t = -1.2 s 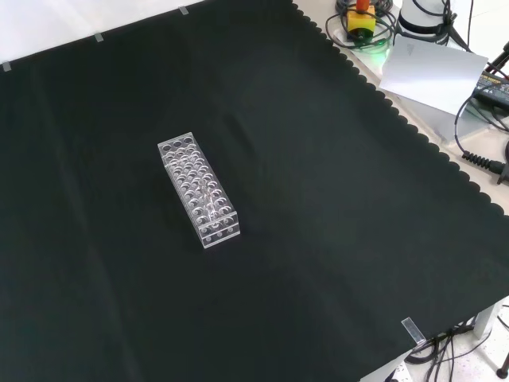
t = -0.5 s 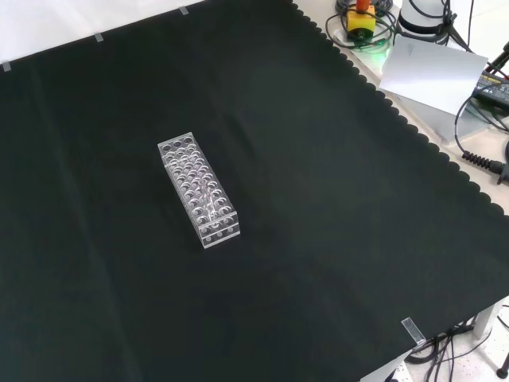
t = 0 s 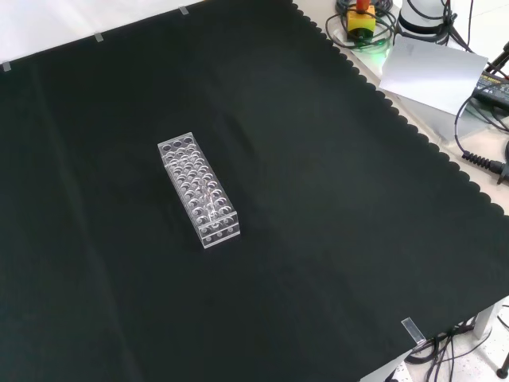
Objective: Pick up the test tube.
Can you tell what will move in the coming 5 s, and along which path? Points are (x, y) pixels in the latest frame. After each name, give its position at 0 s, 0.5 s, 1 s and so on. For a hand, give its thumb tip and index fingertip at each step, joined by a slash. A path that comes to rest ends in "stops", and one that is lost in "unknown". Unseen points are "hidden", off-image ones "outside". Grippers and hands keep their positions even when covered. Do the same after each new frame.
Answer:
white five-fingered robot hand: outside outside (223, 74)/(157, 72) (218, 117)/(155, 123) (224, 147)/(169, 160) (231, 167)/(183, 181) (230, 176)/(188, 188) (229, 186)/(193, 195) (222, 191)/(196, 198) (215, 191)/(195, 196) (209, 185)/(190, 189)

